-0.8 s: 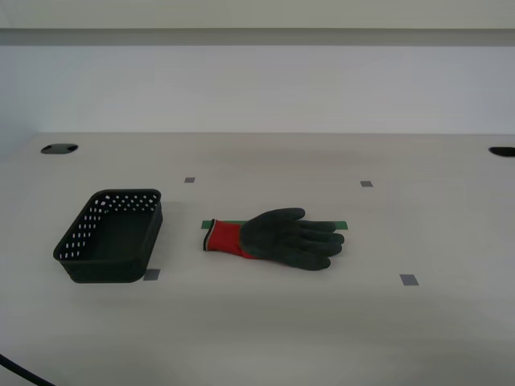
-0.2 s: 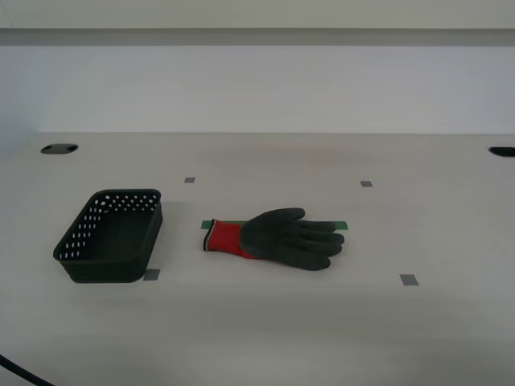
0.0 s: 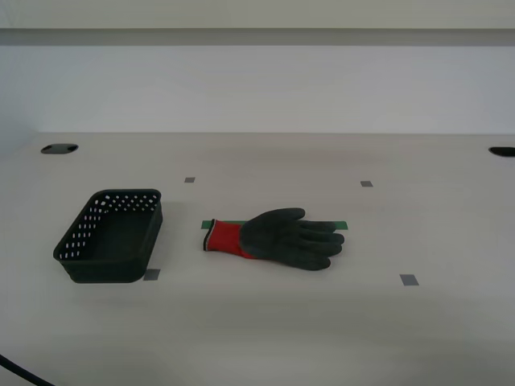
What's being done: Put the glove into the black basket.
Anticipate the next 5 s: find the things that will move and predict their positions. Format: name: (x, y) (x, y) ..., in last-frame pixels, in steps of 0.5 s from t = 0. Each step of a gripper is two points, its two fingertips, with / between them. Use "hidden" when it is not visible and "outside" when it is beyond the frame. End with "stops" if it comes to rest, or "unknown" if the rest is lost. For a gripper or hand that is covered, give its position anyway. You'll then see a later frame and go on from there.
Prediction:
robot's left gripper: outside outside outside outside (264, 75)/(264, 75) (292, 172)/(292, 172) (321, 209)/(321, 209) (301, 225)/(312, 237) (295, 226)/(304, 239) (292, 235)/(299, 246) (292, 227)/(292, 227)

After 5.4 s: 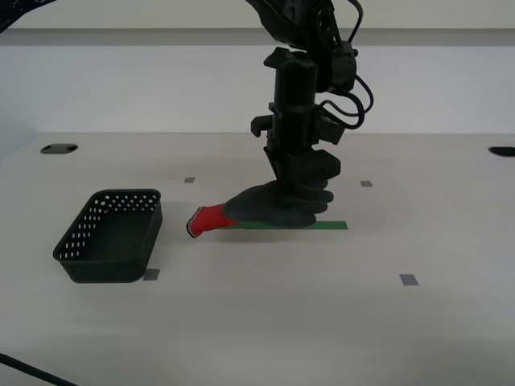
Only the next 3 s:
dark work glove with red cuff: (270, 206) (219, 139) (105, 197) (100, 219) (98, 227) stops
robot's left gripper: (286, 193)/(286, 193) (232, 126)/(233, 127) (123, 177)/(123, 178) (122, 212)/(123, 212) (107, 207)/(129, 211) (119, 151)/(119, 151) (118, 151)/(118, 151)

